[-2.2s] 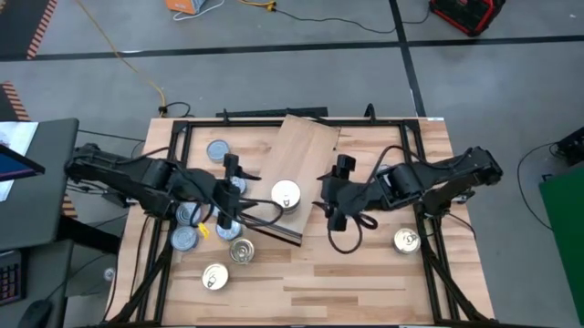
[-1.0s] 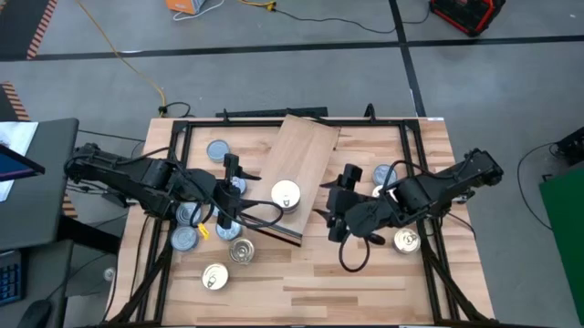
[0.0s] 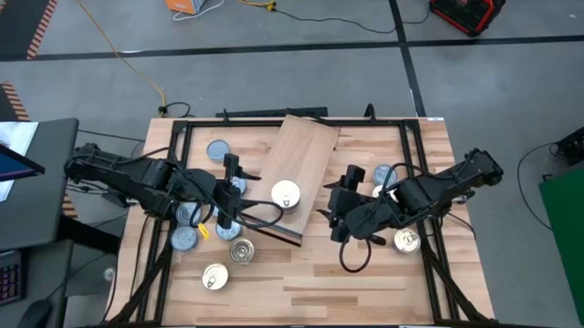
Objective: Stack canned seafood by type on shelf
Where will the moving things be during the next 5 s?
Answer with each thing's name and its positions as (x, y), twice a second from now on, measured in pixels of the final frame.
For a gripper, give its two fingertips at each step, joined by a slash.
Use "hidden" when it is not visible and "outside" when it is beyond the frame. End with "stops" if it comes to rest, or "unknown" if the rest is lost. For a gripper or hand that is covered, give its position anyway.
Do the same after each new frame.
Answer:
robot's left gripper: (261, 180)/(258, 202) (261, 180)/(258, 202) (261, 180)/(258, 202) (261, 180)/(258, 202) (261, 180)/(258, 202) (261, 180)/(258, 202) (261, 180)/(258, 202) (261, 180)/(258, 202) (264, 176)/(267, 198) (257, 187)/(260, 209) (231, 221)/(231, 244)
robot's right gripper: (318, 208)/(324, 185) (318, 208)/(324, 185) (318, 208)/(324, 185) (315, 206)/(322, 183) (314, 205)/(321, 182) (314, 202)/(321, 179) (316, 199)/(326, 177) (316, 200)/(325, 179) (331, 206)/(340, 186) (352, 213)/(361, 196) (340, 220)/(348, 204)

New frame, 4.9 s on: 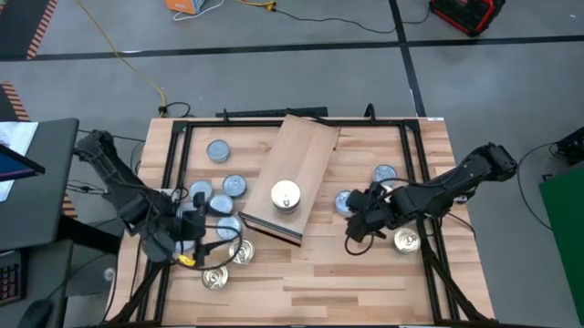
red can with blue-grey lid: (346, 202) (346, 202) (346, 203) (349, 206) (353, 211) (356, 220) (353, 226) hidden hidden hidden hidden
robot's left gripper: (233, 216)/(234, 239) (226, 231)/(226, 253) stops
robot's right gripper: (346, 218)/(355, 203) (342, 216)/(349, 202) (348, 207)/(357, 194) (352, 218)/(360, 205) (354, 222)/(364, 209) (361, 225)/(371, 212) (373, 225)/(382, 211) (345, 239)/(346, 219) (348, 235)/(341, 213) (352, 233)/(346, 217) (361, 230)/(358, 221)

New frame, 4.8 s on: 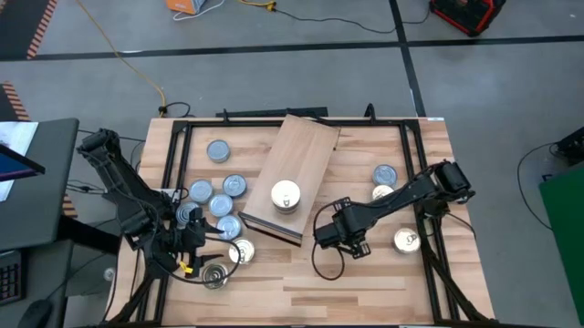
red can with blue-grey lid: hidden hidden (315, 180) (308, 175) (302, 169) stops
teal can with blue-grey lid: (384, 176) (384, 176) (384, 176) (384, 176) (384, 176) (384, 176) (385, 176) (377, 178) (370, 183) hidden hidden
robot's left gripper: (224, 234)/(223, 255) (226, 228)/(227, 249) (226, 216)/(230, 237) (226, 218)/(229, 240) (222, 215)/(223, 238) (224, 214)/(226, 237) (225, 214)/(227, 236) (225, 214)/(227, 236) stops
robot's right gripper: (353, 233)/(350, 223) (349, 220)/(349, 210) (324, 181)/(326, 172) (307, 167)/(310, 161) (322, 152)/(328, 142) (371, 184)/(379, 173) (378, 171)/(386, 162) (370, 178)/(376, 168) (357, 181)/(363, 171) (372, 178)/(384, 169) (367, 180)/(386, 170)

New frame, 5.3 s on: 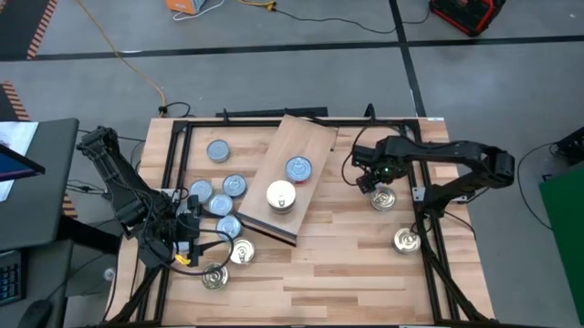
teal can with blue-grey lid: hidden hidden (372, 172) (372, 173) (361, 177) (338, 179) (319, 171) (301, 164) (294, 167) stops
robot's right gripper: (373, 188)/(392, 179) (365, 180)/(384, 173) (364, 174)/(383, 169) (365, 172)/(377, 167) (357, 179)/(364, 174) (336, 177)/(341, 172) (311, 156)/(315, 152) (298, 156)/(302, 154) (296, 161)/(302, 158) (322, 151)/(331, 144) (372, 203)/(380, 191)

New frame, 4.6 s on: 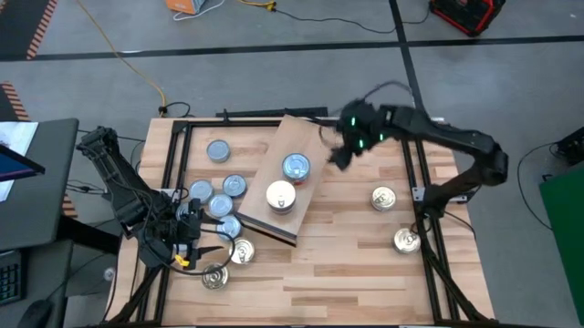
can with shiny gold lid: (383, 199) (383, 199) (383, 199) (385, 198) (386, 198) hidden (387, 233) (388, 246) (389, 258) hidden hidden
robot's left gripper: (224, 225)/(223, 247) (224, 229)/(222, 251) (223, 229)/(222, 251) (223, 229)/(222, 251) (223, 229)/(222, 251) (224, 229)/(222, 251) (224, 229)/(222, 251) (222, 235)/(220, 256) stops
robot's right gripper: (327, 163)/(335, 155) (378, 206)/(387, 194) (377, 201)/(384, 189) (377, 201)/(382, 188) (380, 198)/(387, 185) (374, 204)/(381, 192) (366, 213)/(372, 200) (379, 260)/(386, 247) (396, 272)/(411, 261) (388, 278)/(408, 264) (385, 275)/(401, 262)

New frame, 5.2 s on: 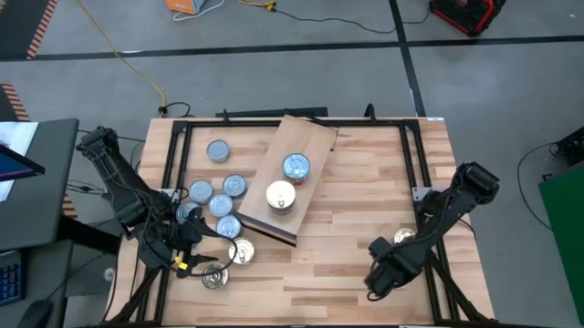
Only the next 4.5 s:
can with shiny gold lid: hidden hidden (352, 239) (336, 218) (316, 197) (300, 193) (285, 194) (279, 193) (279, 189) (279, 185)
robot's left gripper: (221, 238)/(218, 259) (221, 238)/(218, 259) (221, 237)/(219, 258) (225, 224)/(225, 246) (227, 227)/(226, 249) (239, 203)/(242, 226) (249, 182)/(252, 204) (261, 175)/(264, 198) (271, 173)/(274, 195) (270, 173)/(273, 195)
robot's right gripper: (387, 275)/(402, 264) (391, 282)/(403, 271) (370, 267)/(376, 258) (331, 227)/(334, 218) (313, 197)/(315, 193) (291, 188)/(292, 185) (272, 190)/(275, 187) (275, 192)/(279, 189) (275, 186)/(278, 182) (276, 188)/(282, 183)

